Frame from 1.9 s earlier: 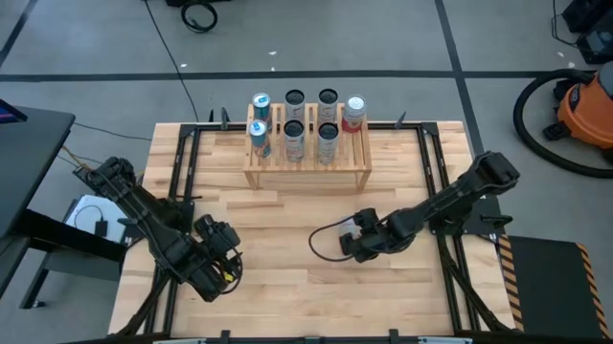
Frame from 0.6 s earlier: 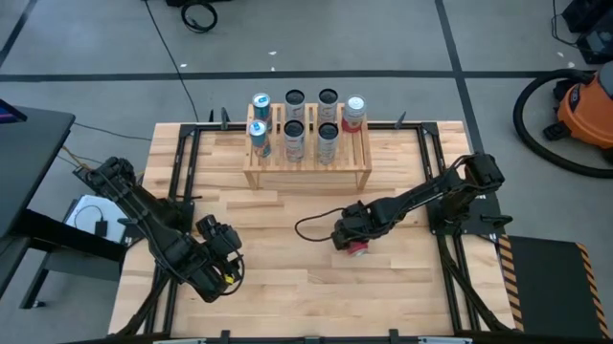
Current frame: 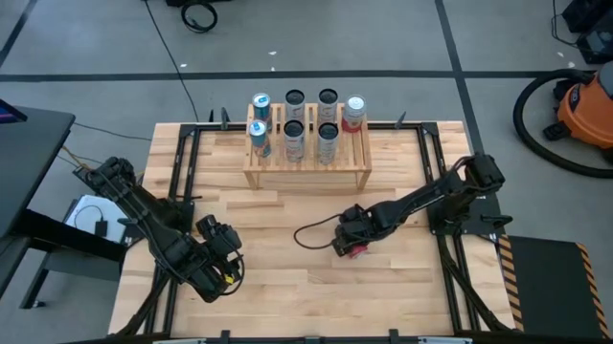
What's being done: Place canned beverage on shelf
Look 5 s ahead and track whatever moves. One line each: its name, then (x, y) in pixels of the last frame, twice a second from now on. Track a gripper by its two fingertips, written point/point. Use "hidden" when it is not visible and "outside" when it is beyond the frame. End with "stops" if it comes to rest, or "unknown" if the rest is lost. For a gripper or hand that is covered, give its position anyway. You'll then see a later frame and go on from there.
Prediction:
red and silver beverage can: (352, 238) (346, 215) (369, 171) (385, 155) (375, 159) (366, 150) (358, 147) stops
robot's left gripper: (234, 234)/(243, 254) (233, 234)/(243, 254) (232, 235)/(243, 255) (232, 236)/(242, 256) (234, 238)/(245, 258) (234, 238)/(245, 258) (234, 238)/(245, 258) (234, 238)/(245, 258) (234, 238)/(245, 258) (227, 222)/(237, 242) (219, 201)/(229, 223)
robot's right gripper: (343, 245)/(357, 238) (336, 227)/(349, 214) (359, 169)/(375, 156) (379, 156)/(396, 146) (365, 158)/(379, 148) (353, 154)/(364, 140) (348, 153)/(357, 139) (344, 150)/(353, 136) (342, 150)/(355, 132) (354, 146)/(365, 126) (380, 160)/(382, 136)

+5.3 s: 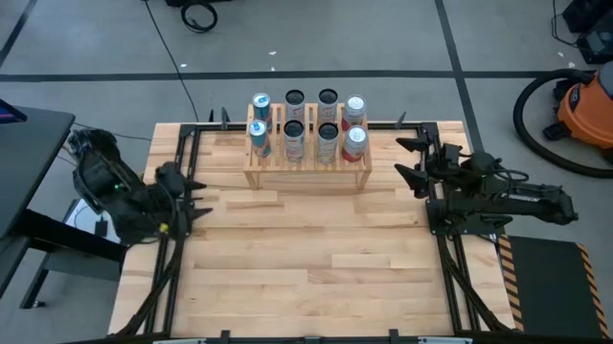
robot's left gripper: (207, 188)/(213, 210) (217, 204)/(216, 225) (215, 261)/(195, 281) (220, 268)/(201, 286) (224, 265)/(207, 283) (228, 258)/(213, 278) (227, 258)/(213, 278) (222, 253)/(206, 273) (215, 246)/(198, 266) stops
robot's right gripper: (393, 164)/(394, 139) (406, 182)/(400, 156) (408, 187)/(398, 163) (404, 210)/(392, 183) (390, 220)/(379, 194) (387, 223)/(377, 199) (388, 221)/(377, 200) (393, 221)/(381, 198) (396, 228)/(381, 206) stops

